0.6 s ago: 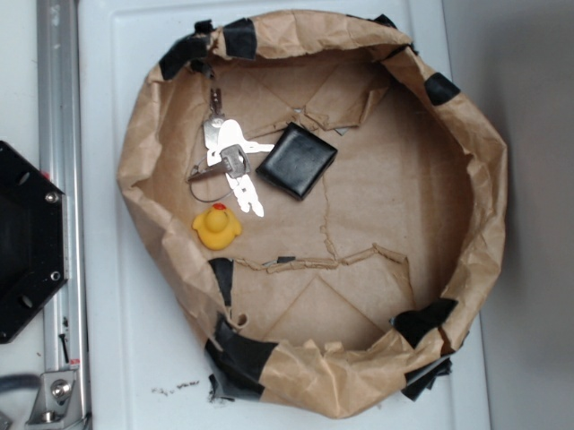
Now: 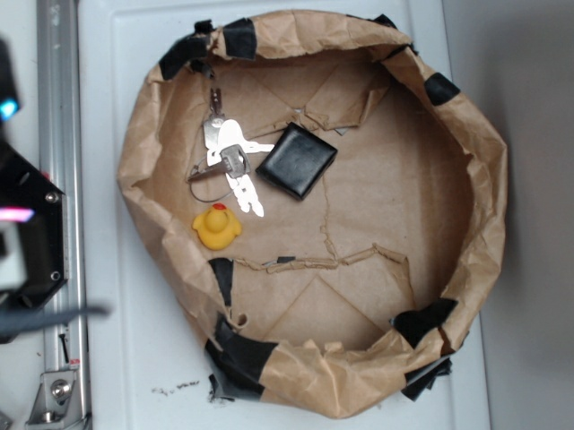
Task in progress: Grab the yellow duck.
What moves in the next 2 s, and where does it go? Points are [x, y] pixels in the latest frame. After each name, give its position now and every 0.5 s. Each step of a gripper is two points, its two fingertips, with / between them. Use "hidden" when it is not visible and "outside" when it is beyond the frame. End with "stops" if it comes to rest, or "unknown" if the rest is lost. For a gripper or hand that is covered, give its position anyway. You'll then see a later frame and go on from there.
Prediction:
robot gripper: outside [199, 134]/[274, 112] [206, 186]/[278, 170] [187, 220]/[254, 205] [218, 232]/[265, 222]

